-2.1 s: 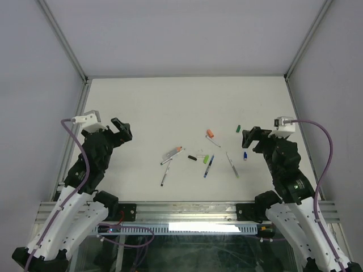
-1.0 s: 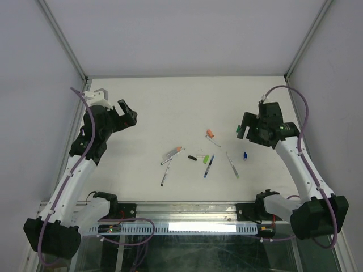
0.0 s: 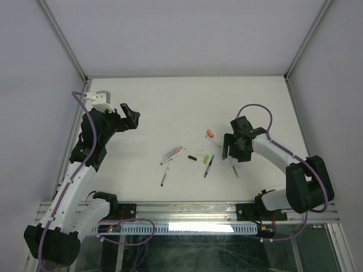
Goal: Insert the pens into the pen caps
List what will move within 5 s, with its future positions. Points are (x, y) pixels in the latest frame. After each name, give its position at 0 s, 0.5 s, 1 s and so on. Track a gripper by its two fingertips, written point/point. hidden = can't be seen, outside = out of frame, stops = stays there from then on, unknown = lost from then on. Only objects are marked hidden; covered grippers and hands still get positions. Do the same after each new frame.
white pen with lime green end: (233, 165) (230, 165) (226, 165) (223, 165) (223, 165) (222, 165) (222, 164) (220, 163) (215, 161) (205, 158) (201, 155)
robot's left gripper: (119, 115)/(138, 113) (119, 115)/(138, 113) (120, 116)/(139, 114) (120, 116)/(139, 114) (121, 116)/(140, 114) (120, 116)/(139, 114) (120, 116)/(139, 114) (121, 119)/(138, 113) (136, 124)/(151, 119) (164, 135)/(177, 131) (182, 142)/(194, 139)
robot's right gripper: (224, 158)/(238, 160) (227, 162)/(235, 163) (224, 162)/(226, 163) (220, 162)/(224, 163) (221, 172)/(226, 173) (220, 174)/(223, 174) (223, 173)/(224, 173) (220, 171)/(221, 172) (213, 167)/(214, 168) (204, 166)/(205, 166) (200, 163)/(201, 163)

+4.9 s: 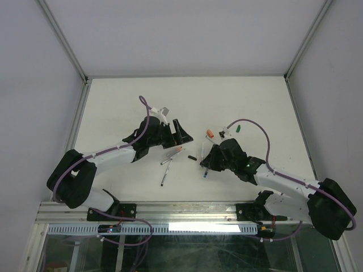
white pen with lime green end: (202, 155) (198, 151) (197, 149) (197, 148) (197, 148) (197, 147) (204, 146) (234, 145) (236, 145) (233, 146) (237, 147)
robot's left gripper: (180, 142)/(192, 138) (189, 145)/(198, 143) (197, 145)/(200, 143) (198, 144)/(199, 144) (198, 144)/(199, 144) (198, 143)/(199, 143) (194, 142)/(201, 140) (203, 122)/(213, 122) (204, 135)/(214, 136) (201, 151)/(210, 154) (201, 154)/(208, 157)
robot's right gripper: (201, 163)/(202, 164) (196, 159)/(197, 159) (195, 157)/(196, 157) (194, 157)/(196, 157) (193, 155)/(197, 156) (193, 154)/(194, 154) (200, 153)/(201, 153) (229, 150)/(230, 151) (227, 152)/(228, 152) (228, 152)/(229, 151) (231, 152)/(232, 152)

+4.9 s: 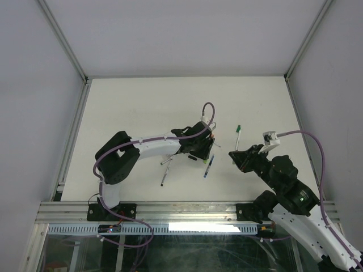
robot's left gripper: (201, 154)/(208, 157) (205, 156)/(211, 159) (204, 153)/(211, 156) (207, 156)/(214, 160) (206, 160)/(212, 162) (207, 161)/(212, 163) (208, 162)/(210, 163) (184, 173)/(187, 175) (178, 170)/(183, 176) (177, 171)/(186, 177) (181, 175)/(185, 178)

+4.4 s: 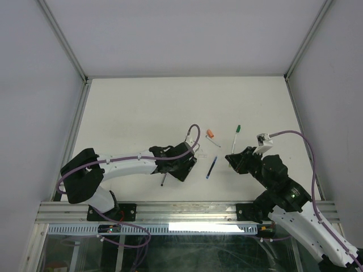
robot's left gripper: (177, 170)/(186, 176) (179, 175)/(185, 179) (183, 176)/(184, 177) (188, 169)/(189, 170) (183, 177)/(183, 178) (182, 182)/(181, 184) (185, 177)/(184, 183) (190, 157)/(194, 160) (175, 172)/(186, 172) (174, 182)/(185, 180) (172, 186)/(182, 183)

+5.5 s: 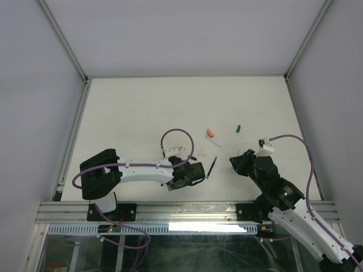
white pen with lime green end: (238, 153) (237, 153) (237, 154) (237, 156) (238, 157) (236, 155) (227, 156) (213, 165) (199, 175) (195, 177) (193, 178)
lime green pen cap: hidden hidden hidden hidden (191, 175) (189, 174) (187, 171) (188, 163) (190, 160) stops
robot's left gripper: (174, 184)/(184, 181) (176, 182)/(179, 181) (186, 175)/(189, 175) (188, 172)/(194, 174) (189, 171)/(193, 172) (190, 171)/(192, 172) (187, 168)/(189, 168) (188, 159)/(189, 159) (190, 155)/(192, 155) stops
robot's right gripper: (232, 159)/(233, 159) (231, 159)/(232, 159) (231, 159)/(232, 160) (231, 162)/(232, 162) (232, 163)/(233, 163) (231, 161)/(232, 162) (222, 162)/(223, 162) (208, 171)/(209, 171) (194, 184)/(195, 184) (190, 184)/(191, 184) (188, 185)/(189, 185)

